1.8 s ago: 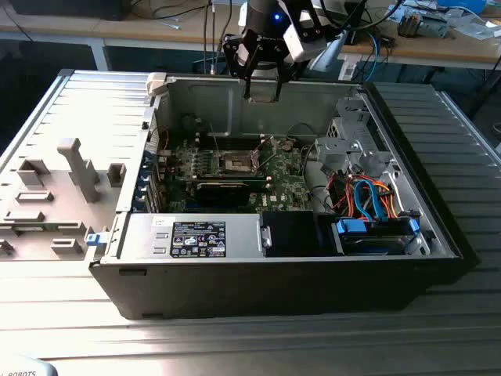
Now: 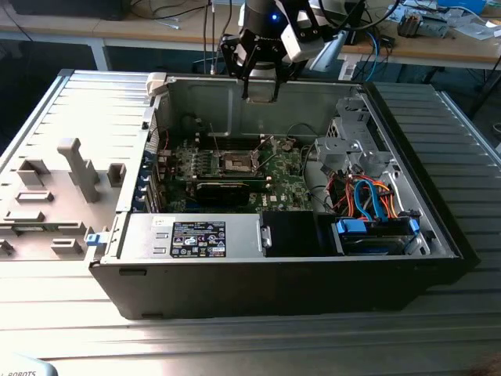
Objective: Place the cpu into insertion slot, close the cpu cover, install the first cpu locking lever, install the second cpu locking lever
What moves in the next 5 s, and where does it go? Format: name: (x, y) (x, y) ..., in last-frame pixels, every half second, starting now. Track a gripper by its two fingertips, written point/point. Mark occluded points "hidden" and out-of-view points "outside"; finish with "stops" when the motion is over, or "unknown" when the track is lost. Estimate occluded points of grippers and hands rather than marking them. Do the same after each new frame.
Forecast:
silver square CPU: (261, 92) (258, 92) (256, 93) (253, 93) (253, 93) (252, 94) (251, 96) (250, 97) (250, 99) (250, 103) (250, 104)
gripper: (272, 99)/(247, 98) (271, 99)/(246, 98) (270, 99)/(245, 98) (264, 101)/(239, 99) (264, 101)/(239, 99) (263, 101)/(238, 100) (263, 102)/(238, 101) (262, 104)/(238, 103) (262, 108)/(237, 106) stops

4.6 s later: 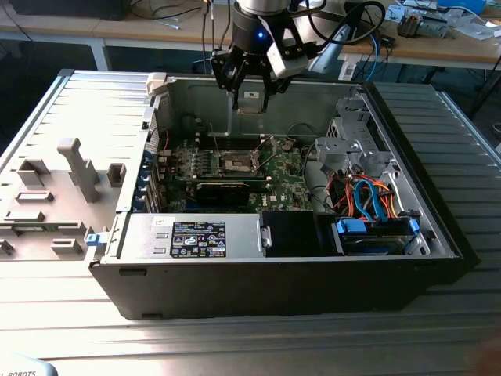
silver square CPU: (250, 103) (250, 104) (249, 105) (248, 106) (247, 107) (246, 108) (246, 110) (245, 111) (245, 112) stops
gripper: (262, 110)/(237, 109) (261, 110)/(236, 109) (259, 111)/(234, 110) (258, 111)/(233, 110) (258, 112)/(233, 111) (257, 114)/(233, 112) (257, 114)/(233, 113) (257, 115)/(233, 114) (256, 117)/(232, 116) stops

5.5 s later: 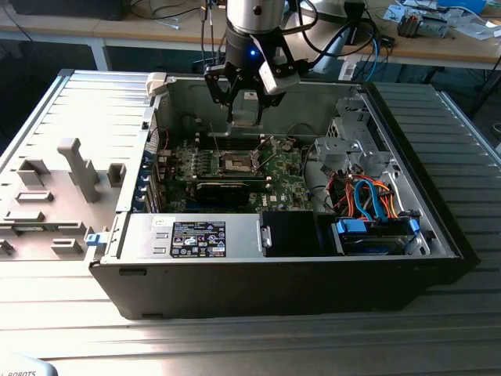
silver square CPU: (244, 117) (244, 119) (244, 122) (243, 124) (243, 126) stops
gripper: (256, 122)/(232, 121) (256, 124)/(232, 122) (256, 124)/(232, 123) (255, 128)/(231, 127) (255, 130)/(231, 129) stops

